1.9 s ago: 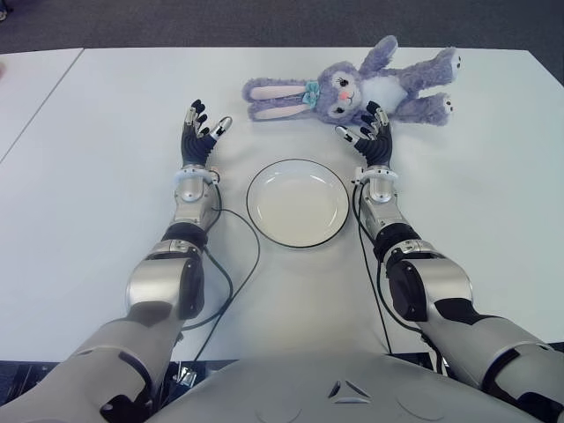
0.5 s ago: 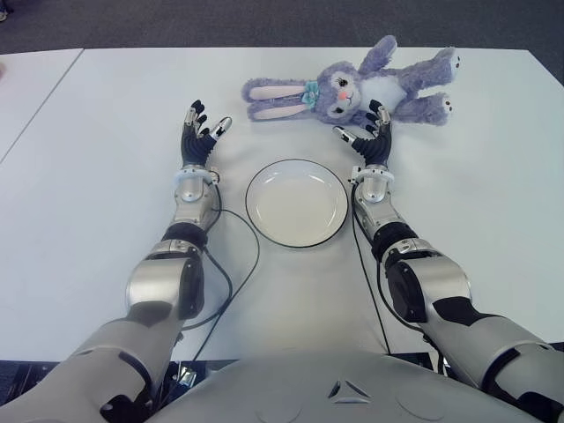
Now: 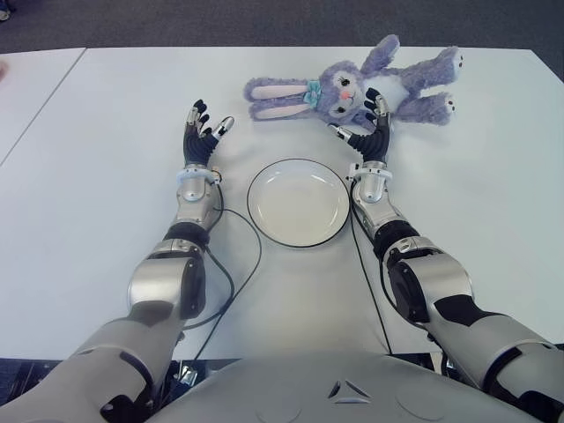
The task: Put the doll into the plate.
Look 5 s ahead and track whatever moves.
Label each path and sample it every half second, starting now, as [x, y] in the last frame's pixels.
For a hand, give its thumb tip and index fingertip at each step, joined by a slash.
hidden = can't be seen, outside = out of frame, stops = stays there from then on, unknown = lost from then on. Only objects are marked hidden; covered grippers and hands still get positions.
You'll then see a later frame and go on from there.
purple plush rabbit doll: [363, 90] [371, 91] [375, 90] [378, 88] [385, 87] [393, 87] [400, 85] [404, 86] [408, 86] [412, 87] [414, 87]
white plate with dark rim: [299, 203] [303, 203] [305, 204] [306, 205] [310, 205] [316, 204] [321, 204] [323, 204] [325, 204] [328, 203] [330, 203]
left robot hand: [232, 118]/[200, 101] [238, 117]/[206, 99] [240, 116]/[208, 98] [239, 114]/[207, 96] [243, 112]/[212, 94] [248, 109]/[217, 91] [254, 108]/[223, 89] [254, 108]/[223, 88] stops
right robot hand: [330, 125]/[368, 90] [332, 124]/[371, 85] [336, 126]/[375, 85] [353, 126]/[390, 84] [367, 114]/[403, 68] [381, 98]/[416, 48] [394, 81]/[430, 25] [401, 62]/[436, 8] [415, 38]/[450, 0] [436, 48]/[464, 1] [452, 67]/[465, 18]

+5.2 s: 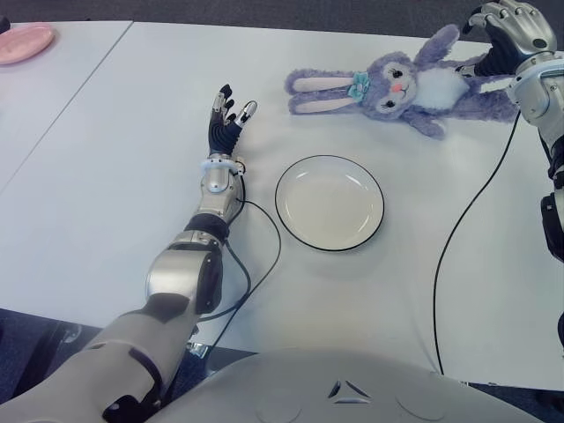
purple plush rabbit doll: [415, 87] [419, 89] [424, 90] [430, 88] [437, 84] [437, 82] [413, 84] [394, 85] [354, 87] [296, 119] [280, 125]
white plate with dark rim: [330, 203] [331, 203] [331, 202] [330, 202] [328, 201] [326, 201] [319, 200] [312, 199] [305, 200] [302, 202] [297, 205]
left robot hand: [255, 102]/[227, 85] [253, 100]/[227, 85] [252, 101]/[226, 86] [250, 102]/[225, 87] [248, 102]/[223, 88] [246, 103]/[221, 89] [239, 105]/[213, 91] [232, 108]/[206, 94] [229, 109]/[202, 96] stops
right robot hand: [457, 70]/[464, 28] [453, 100]/[458, 63] [453, 120]/[458, 83] [457, 129]/[464, 93] [465, 132]/[472, 102] [462, 134]/[471, 107] [443, 133]/[449, 108] [426, 139]/[430, 111] [387, 154]/[390, 120] [357, 179]/[350, 145] [348, 190]/[338, 155]

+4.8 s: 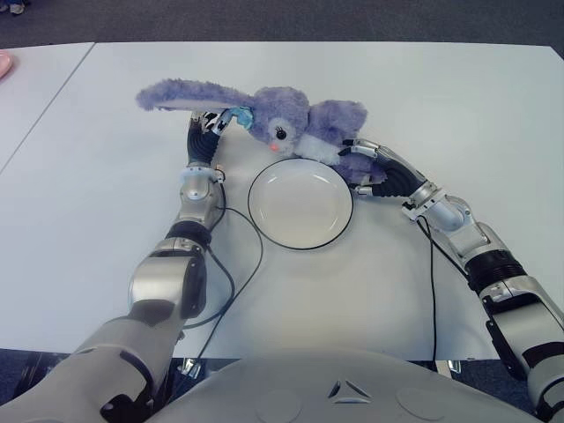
purple plush rabbit doll: [282, 124] [276, 127] [272, 129] [274, 127] [276, 125] [278, 123] [276, 121] [276, 118] [283, 115] stops
white plate with dark rim: [300, 204] [293, 208] [287, 212] [289, 212] [291, 212] [293, 212] [293, 212] [293, 212] [296, 212] stops
left robot hand: [230, 111]/[203, 99] [230, 111]/[203, 99] [230, 111]/[203, 99] [231, 111]/[204, 98] [233, 110]/[205, 98] [234, 110]/[206, 97] [234, 110]/[206, 97] [235, 110]/[207, 97] [238, 109]/[210, 95] stops
right robot hand: [350, 187]/[339, 152] [345, 194]/[335, 160] [343, 201]/[332, 166] [347, 194]/[338, 159] [351, 187]/[343, 153] [355, 181]/[348, 146] [355, 175]/[346, 141] [357, 166]/[347, 133] [364, 150]/[355, 119] [366, 147]/[357, 118] [359, 142]/[358, 114]

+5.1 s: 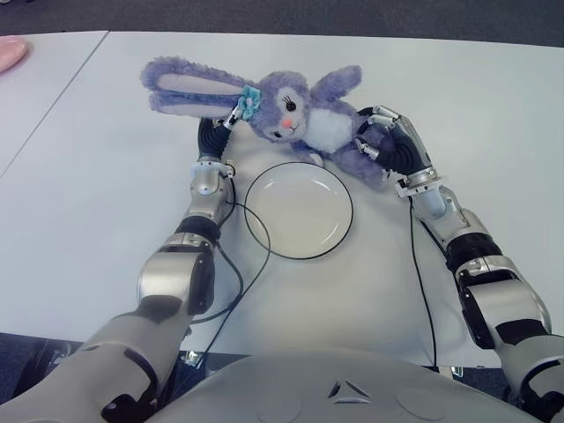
right robot hand: [357, 141]/[358, 113] [357, 138]/[358, 108] [365, 141]/[357, 111] [365, 137]/[358, 109] [359, 133]/[366, 100] [363, 127]/[384, 83] [365, 123]/[391, 76] [366, 122]/[390, 78] [369, 125]/[387, 85] [369, 133]/[378, 99] [364, 145]/[368, 115]

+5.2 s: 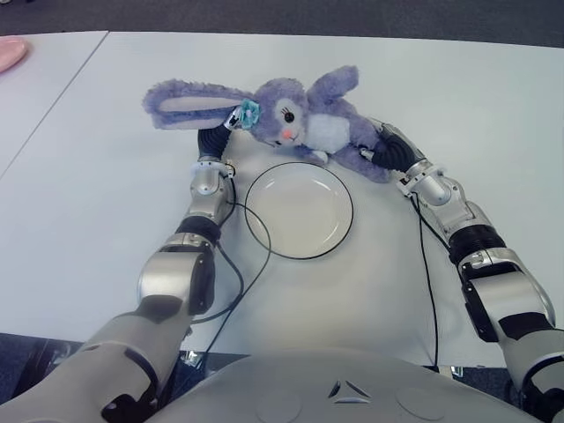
purple plush rabbit doll: [285, 121] [281, 123] [293, 120] [305, 114] [314, 98] [317, 86] [312, 77] [307, 69] [296, 74] [285, 87] [277, 102]
right robot hand: [360, 150]/[364, 120] [357, 153]/[360, 123] [370, 146]/[375, 117] [383, 135]/[388, 104] [393, 110]/[398, 72] [399, 95]/[402, 51] [393, 87]/[396, 39] [384, 79]/[385, 24] [377, 76]/[375, 16] [372, 76]/[367, 12] [371, 80]/[362, 13]

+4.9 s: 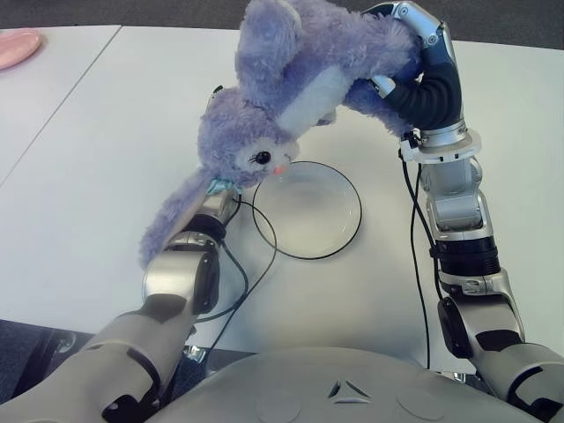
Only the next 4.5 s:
purple plush rabbit doll: [278, 101] [275, 105] [276, 118] [278, 159] [279, 171] [280, 173] [280, 176] stops
white plate with dark rim: [308, 211] [305, 210] [304, 210] [304, 210] [303, 208] [301, 207] [300, 205] stops
left robot hand: [248, 104]/[219, 86] [241, 103]/[210, 87] [237, 103]/[206, 87] [236, 103]/[205, 88] [236, 104]/[205, 89] [236, 106]/[204, 90] [236, 108]/[204, 91] stops
right robot hand: [371, 79]/[362, 12] [369, 82]/[361, 16] [370, 99]/[364, 39] [370, 147]/[366, 105] [370, 165]/[368, 129] [369, 174]/[370, 140] [368, 182]/[372, 152] [368, 178]/[373, 148] [370, 174]/[378, 141] [371, 173]/[371, 129]

